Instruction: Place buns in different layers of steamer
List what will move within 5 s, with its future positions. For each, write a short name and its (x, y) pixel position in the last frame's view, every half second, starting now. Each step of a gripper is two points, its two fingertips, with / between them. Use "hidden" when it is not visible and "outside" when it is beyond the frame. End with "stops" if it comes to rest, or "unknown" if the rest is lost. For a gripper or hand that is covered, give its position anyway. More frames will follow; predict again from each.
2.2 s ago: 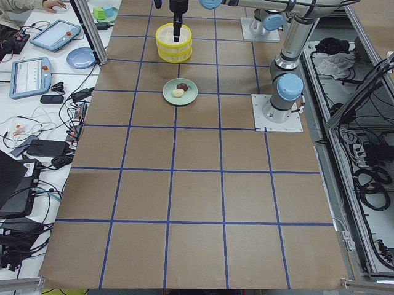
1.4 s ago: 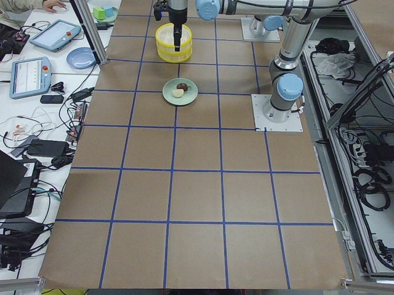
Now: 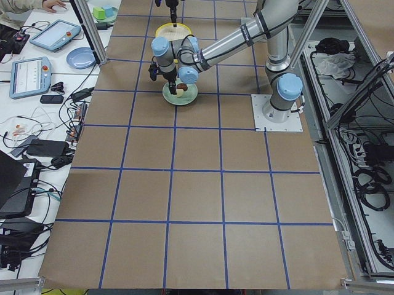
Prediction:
white bun: (178, 93) (178, 93) (178, 93) (178, 93) (178, 93) (178, 89) (176, 70) (174, 52) (176, 45) stops
yellow steamer layer: (174, 38) (174, 38) (174, 31) (175, 20) (177, 10) (180, 2) hidden hidden hidden (184, 0) (184, 0)
robot's left gripper: (175, 94)/(175, 81) (178, 96)/(177, 84) (178, 97)/(178, 85) (179, 96)/(178, 89) (179, 95)/(178, 90) (175, 91)/(175, 90) (167, 69)/(167, 69) (172, 48)/(172, 47) (179, 43)/(179, 43) (181, 45)/(180, 44) (181, 47)/(180, 40)
robot's right gripper: (177, 28)/(177, 19) (177, 31)/(178, 26) (177, 27)/(177, 26) (179, 15)/(179, 14) outside outside stops

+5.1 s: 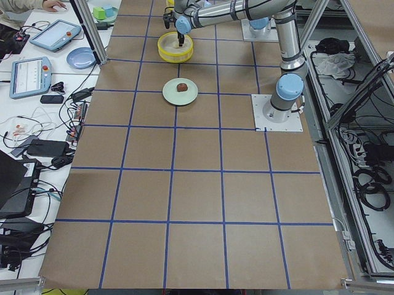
brown bun: (182, 87) (182, 87) (182, 87) (182, 87) (182, 87) (178, 83) (174, 79) (171, 75) (172, 50) (175, 37) (177, 33)
yellow steamer layer: (184, 0) (183, 0) (182, 4) (178, 14) (174, 24) (174, 29) (175, 33) (175, 38) stops
robot's left gripper: (181, 47)/(179, 40) (172, 55)/(172, 47) (172, 82)/(172, 71) (180, 93)/(179, 82) (185, 93)/(183, 82) (184, 90)/(183, 86) (177, 85)/(177, 84) (171, 69)/(171, 68) (173, 51)/(173, 50) (178, 38)/(177, 37) (180, 33)/(179, 32)
robot's right gripper: outside outside outside outside (178, 14)/(178, 14) (179, 25)/(179, 24) (178, 27)/(178, 26) (178, 28)/(178, 28) (175, 23)/(176, 18) outside outside

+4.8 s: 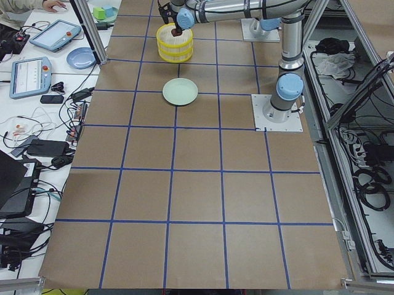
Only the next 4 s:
robot's left gripper: (179, 34)/(178, 33) (179, 35)/(179, 34) (180, 37)/(176, 30) (179, 36)/(173, 24) (172, 47)/(170, 34) (170, 54)/(172, 41) (174, 49)/(176, 37) (177, 50)/(180, 37) (180, 50)/(182, 38)

